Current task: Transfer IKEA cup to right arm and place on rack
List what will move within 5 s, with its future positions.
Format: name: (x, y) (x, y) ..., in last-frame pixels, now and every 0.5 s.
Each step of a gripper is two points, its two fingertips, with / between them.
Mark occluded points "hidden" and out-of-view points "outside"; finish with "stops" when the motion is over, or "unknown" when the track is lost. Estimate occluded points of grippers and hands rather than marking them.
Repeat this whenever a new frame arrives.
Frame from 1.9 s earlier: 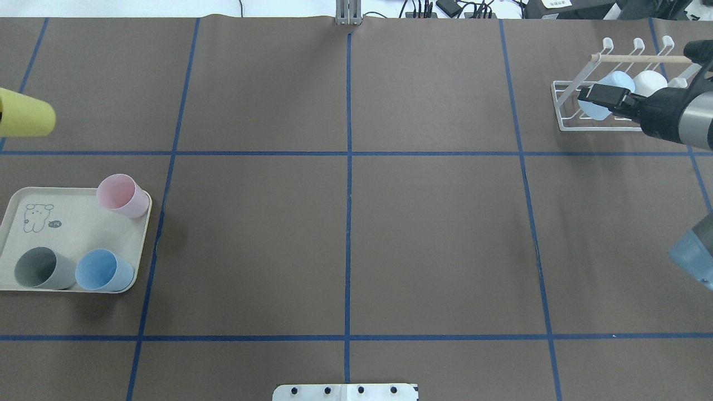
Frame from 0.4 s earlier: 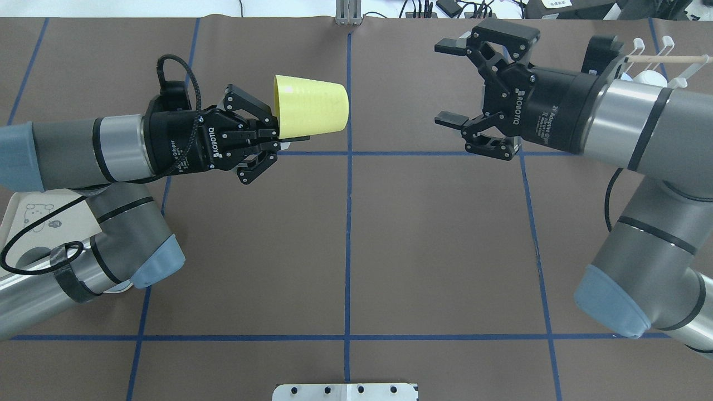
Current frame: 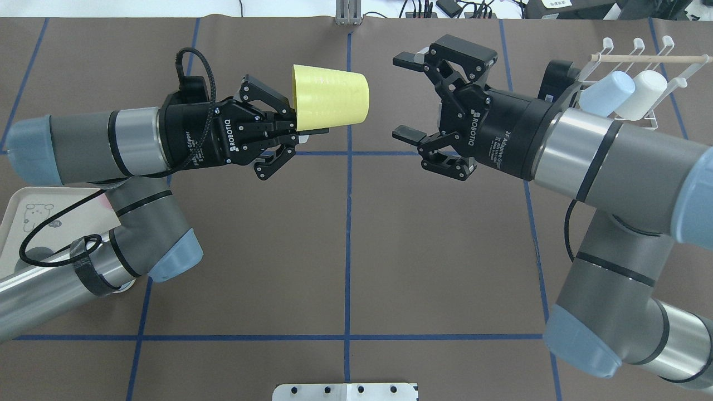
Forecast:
yellow cup: (329, 98) (336, 98) (344, 98) (350, 99) (352, 102) (355, 104) (356, 106) (357, 105) (417, 102) (514, 84) (609, 62)
robot's left gripper: (327, 124)/(327, 122) (339, 118)/(339, 116) (345, 125)/(345, 123) (348, 128)/(348, 125) (351, 130)/(351, 128) (353, 135)/(353, 132) (355, 135)/(355, 132) (354, 152)/(351, 111) (337, 161)/(331, 94) (329, 152)/(323, 89) (325, 147)/(321, 87)
robot's right gripper: (398, 61)/(398, 127) (384, 69)/(383, 134) (380, 65)/(378, 132) (377, 63)/(376, 130) (377, 63)/(376, 130) (376, 64)/(376, 130) (372, 72)/(372, 120) (374, 70)/(373, 118) (429, 69)/(426, 114) (525, 56)/(536, 84) (623, 31)/(649, 46)

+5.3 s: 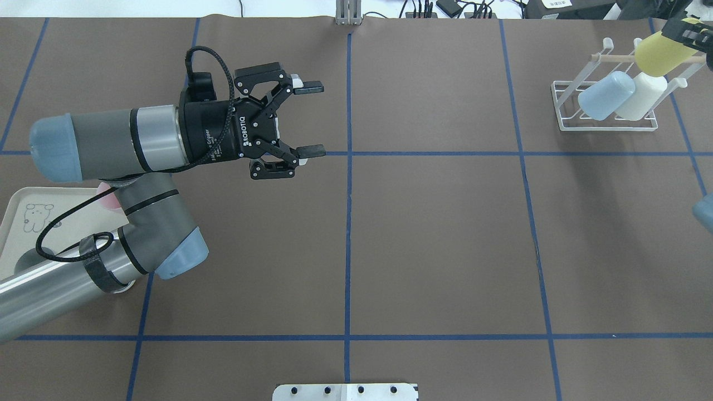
yellow cup: (664, 51) (678, 58) (693, 65) (695, 76) (695, 82) (685, 86) (671, 92) stops
robot's left gripper: (325, 147)/(323, 89) (325, 148)/(324, 91) (325, 148)/(324, 92) (326, 149)/(326, 93) (327, 150)/(327, 94) (327, 150)/(327, 93) (325, 146)/(325, 91) (280, 124)/(288, 78) (140, 125)/(160, 109) (25, 159)/(62, 165) outside/(36, 224)
robot's right gripper: (669, 25)/(700, 34) (701, 28)/outside (697, 39)/outside (700, 52)/outside (699, 58)/outside (692, 58)/outside (674, 54)/outside (662, 51)/(704, 59) (661, 85)/(701, 94) (654, 111)/(691, 119) (658, 125)/(693, 132)

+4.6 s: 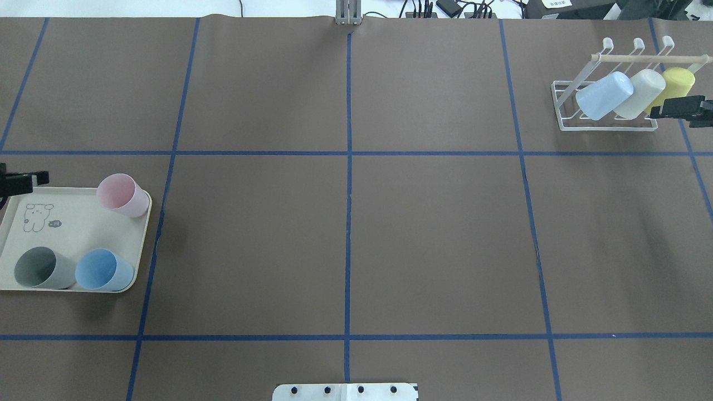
grey cup: (45, 268) (45, 268) (45, 268) (45, 268) (45, 268) (45, 268) (39, 263) (19, 241) (21, 192) (86, 128) (181, 101)
robot's left gripper: (11, 169)/(49, 177) outside/(38, 230) (1, 232)/(40, 240) outside/(34, 250) outside/(34, 256) (7, 261)/(42, 266) (30, 264)/(38, 266) outside outside (61, 133)/(63, 133) (162, 112)/(163, 112)
robot's right gripper: (653, 113)/(690, 121) (662, 129)/(696, 136) (666, 142)/(696, 149) (666, 144)/(696, 151) (665, 145)/(696, 152) (665, 145)/(696, 153) (665, 145)/(695, 153) (664, 144)/(694, 151) (645, 137)/(674, 146) (579, 129)/(606, 143) (528, 135)/(555, 151)

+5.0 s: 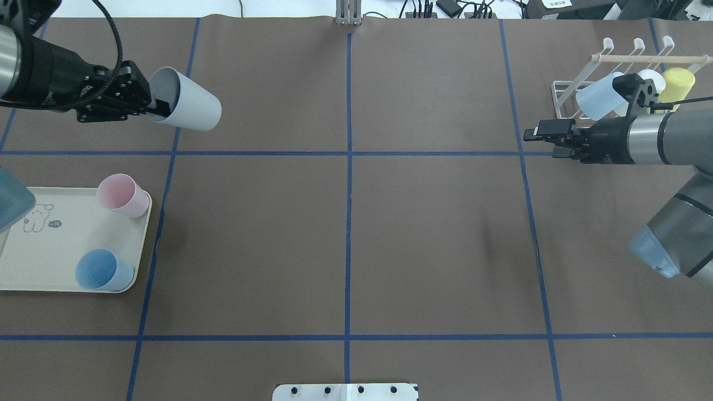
grey cup: (185, 100) (243, 107) (285, 89) (285, 63) (273, 54) (277, 64) (292, 87) (299, 91) (299, 94) stops
robot's left gripper: (165, 113)/(165, 112) (231, 123)/(232, 123) (272, 106)/(273, 105) (279, 81)/(279, 79) (264, 71)/(264, 70) (278, 93)/(277, 91) (295, 110)/(295, 109) (304, 113)/(303, 112) (304, 116)/(304, 115) stops
robot's right gripper: (527, 135)/(553, 151) (508, 135)/(534, 151) (486, 122)/(511, 143) (464, 100)/(485, 130) (408, 86)/(427, 126) (345, 69)/(365, 120) (306, 61)/(335, 118) stops

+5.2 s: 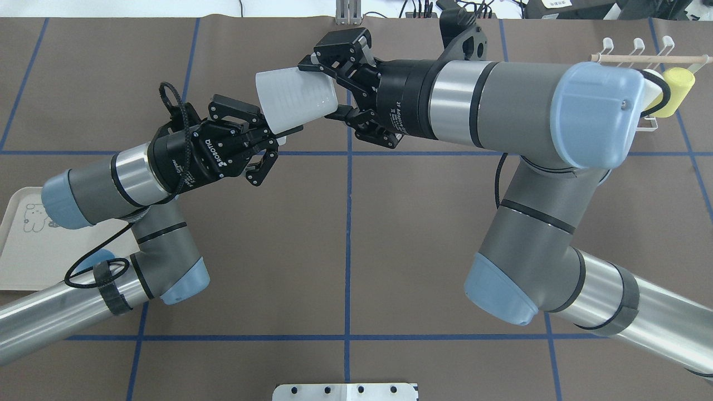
grey cup: (295, 98) (294, 99) (294, 100) (322, 101) (398, 73) (484, 36) (557, 7) (599, 9) (612, 23) (612, 35) (612, 46)
robot's left gripper: (301, 121)/(301, 119) (301, 122)/(300, 119) (304, 139)/(287, 103) (300, 145)/(281, 103) (290, 151)/(272, 110) (284, 154)/(265, 113) (279, 158)/(261, 117) (280, 158)/(263, 118) (285, 163)/(268, 123) stops
robot's right gripper: (304, 64)/(330, 113) (304, 68)/(325, 108) (306, 69)/(327, 108) (329, 74)/(348, 114) (401, 61)/(417, 95) (490, 8)/(515, 28) outside outside (610, 7)/(644, 6) (612, 16)/(647, 16) (605, 27)/(638, 26)

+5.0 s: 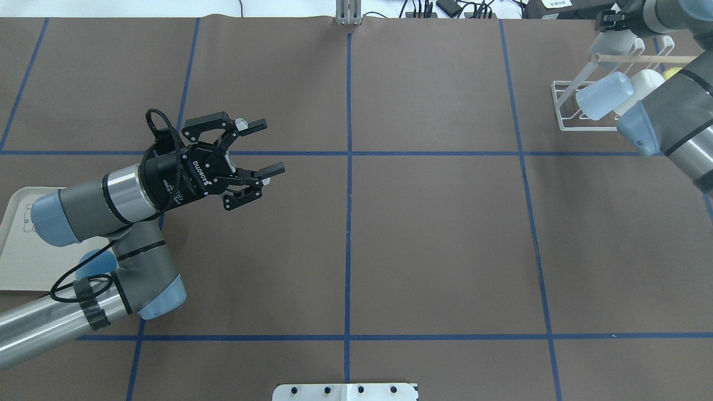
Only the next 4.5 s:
yellow cup: (671, 92) (671, 92) (671, 92) (684, 96) (697, 100) stops
grey cup: (612, 47) (599, 61) (598, 62) (609, 66) (620, 72) stops
white wire cup rack: (624, 88) (624, 88) (624, 88) (635, 93) (645, 99) stops
pale blue cup: (605, 95) (605, 95) (605, 95) (621, 103) (637, 112) stops
white cup: (639, 95) (639, 95) (639, 95) (655, 99) (671, 105) stops
robot's left gripper: (284, 164)/(267, 125) (275, 165)/(258, 127) (203, 162)/(192, 140) (102, 119)/(112, 114) (20, 106)/(47, 111) (22, 151)/(57, 153) (55, 235)/(93, 237) (48, 278)/(90, 281) (52, 281)/(93, 285) (60, 277)/(101, 281)
robot's right gripper: (604, 27)/(638, 27) (595, 36)/(639, 36) (583, 45)/(625, 44) (610, 58)/(650, 55) (632, 71)/(670, 66) (648, 75)/(685, 71) (662, 91)/(700, 86) (669, 99)/(707, 94) stops

